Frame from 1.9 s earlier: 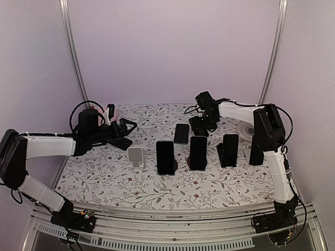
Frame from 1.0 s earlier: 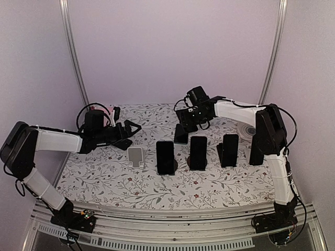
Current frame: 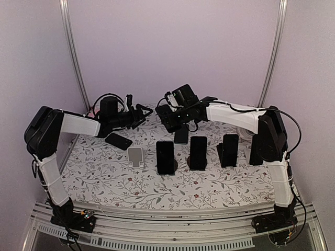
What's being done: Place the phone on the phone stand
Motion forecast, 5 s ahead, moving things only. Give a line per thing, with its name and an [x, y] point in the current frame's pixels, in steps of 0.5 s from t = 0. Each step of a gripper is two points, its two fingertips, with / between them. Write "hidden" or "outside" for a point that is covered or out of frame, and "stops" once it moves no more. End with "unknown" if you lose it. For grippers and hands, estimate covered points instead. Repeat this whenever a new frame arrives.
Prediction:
black phone: [169, 119] [168, 118] [169, 116] [166, 109] [159, 112] [160, 125] [161, 128] [163, 128] [164, 130] [164, 132] [162, 130]
robot's left gripper: [146, 119]/[152, 111] [156, 116]/[160, 111] [162, 109]/[162, 109] [161, 103]/[161, 103] [151, 100]/[152, 100] [152, 115]/[153, 115] [155, 118]/[155, 118] [155, 116]/[155, 116] [158, 120]/[158, 120] [160, 118]/[160, 120] [158, 119]/[170, 120]
robot's right gripper: [163, 121]/[176, 117] [162, 121]/[174, 116] [162, 120]/[175, 115] [165, 111]/[184, 104] [179, 110]/[196, 106] [187, 123]/[195, 119] [183, 142]/[185, 137] [179, 148]/[180, 143] [174, 151]/[175, 148] [172, 151]/[172, 151] [167, 148]/[168, 147]

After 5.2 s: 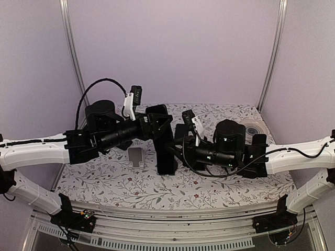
black phone: [161, 129] [158, 130] [157, 130] [157, 130] [156, 133] [149, 133] [134, 130] [132, 140] [134, 143] [135, 146] [135, 151]
robot's left gripper: [156, 117]/[172, 118] [153, 116]/[172, 116] [155, 116]/[171, 116] [155, 116]/[171, 116] [154, 119]/[170, 118] [149, 119]/[165, 119] [125, 118]/[141, 117] [126, 131]/[142, 132] [126, 132]/[142, 132] [126, 138]/[142, 138] [127, 142]/[143, 142]
robot's right gripper: [166, 145]/[167, 145] [162, 145]/[164, 145] [162, 145]/[164, 144] [162, 145]/[164, 144] [161, 144]/[164, 142] [154, 146]/[170, 137] [173, 134]/[193, 125] [204, 120]/[219, 113] [203, 123]/[218, 114] [201, 125]/[216, 115] [200, 126]/[215, 115]

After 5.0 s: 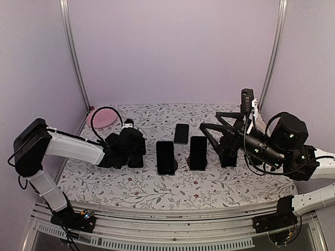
robot's left gripper: [127, 142]/[143, 141] [128, 142]/[143, 142] [128, 142]/[144, 142] [129, 143]/[144, 142] [129, 142]/[144, 142] [126, 141]/[147, 141] [124, 135]/[145, 134] [118, 126]/[139, 123] [98, 131]/[117, 127] [87, 138]/[104, 132] [76, 135]/[93, 128]
robot's right gripper: [200, 126]/[215, 115] [200, 127]/[214, 116] [200, 127]/[214, 117] [199, 128]/[214, 117] [199, 128]/[214, 117] [197, 129]/[212, 119] [189, 134]/[206, 123] [194, 129]/[211, 122] [238, 119]/[256, 121] [267, 128]/[283, 136] [268, 130]/[284, 136]

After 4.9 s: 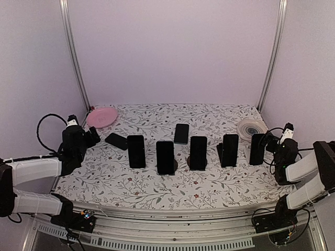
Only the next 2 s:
robot's left gripper: [77, 136]/[95, 129] [66, 131]/[83, 123] [61, 128]/[79, 121] [64, 138]/[82, 134] [70, 129]/[88, 127]
robot's right gripper: [268, 131]/[284, 137] [263, 129]/[280, 133] [261, 128]/[278, 131] [261, 128]/[278, 131] [255, 126]/[272, 126]

